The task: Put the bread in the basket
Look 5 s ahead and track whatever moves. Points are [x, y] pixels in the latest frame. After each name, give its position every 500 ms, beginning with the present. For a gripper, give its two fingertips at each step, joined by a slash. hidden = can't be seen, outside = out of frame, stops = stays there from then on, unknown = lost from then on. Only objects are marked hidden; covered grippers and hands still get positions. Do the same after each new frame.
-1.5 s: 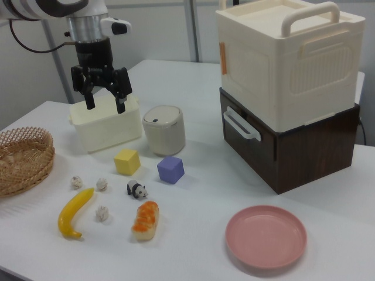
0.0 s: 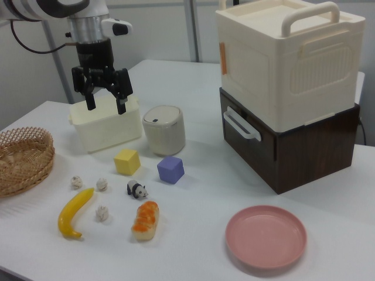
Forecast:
orange-topped bread: [146, 221] [146, 221] [146, 221] [146, 221] [146, 221] [146, 221] [146, 221] [146, 220] [145, 213] [122, 193] [83, 162]
gripper: [121, 113]/[94, 110] [124, 111]/[96, 108] [134, 114]/[107, 111] [135, 133]/[107, 129] [137, 171]/[109, 168] [146, 210]/[117, 207] [157, 226]/[129, 223] [160, 227]/[136, 225] [155, 224]/[144, 223] [138, 189]/[128, 189] [92, 154]/[83, 154]

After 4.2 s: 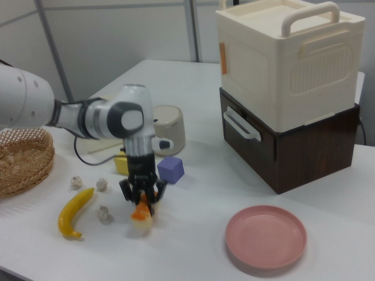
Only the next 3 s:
orange-topped bread: [145, 210] [105, 180] [66, 150] [31, 143] [24, 150] [20, 158] [16, 165]
gripper: [152, 216]/[142, 216] [121, 170]/[112, 170] [73, 149]/[65, 148] [37, 147]/[29, 146] [17, 150]/[3, 147] [35, 134]/[16, 131] [86, 119]/[66, 117]

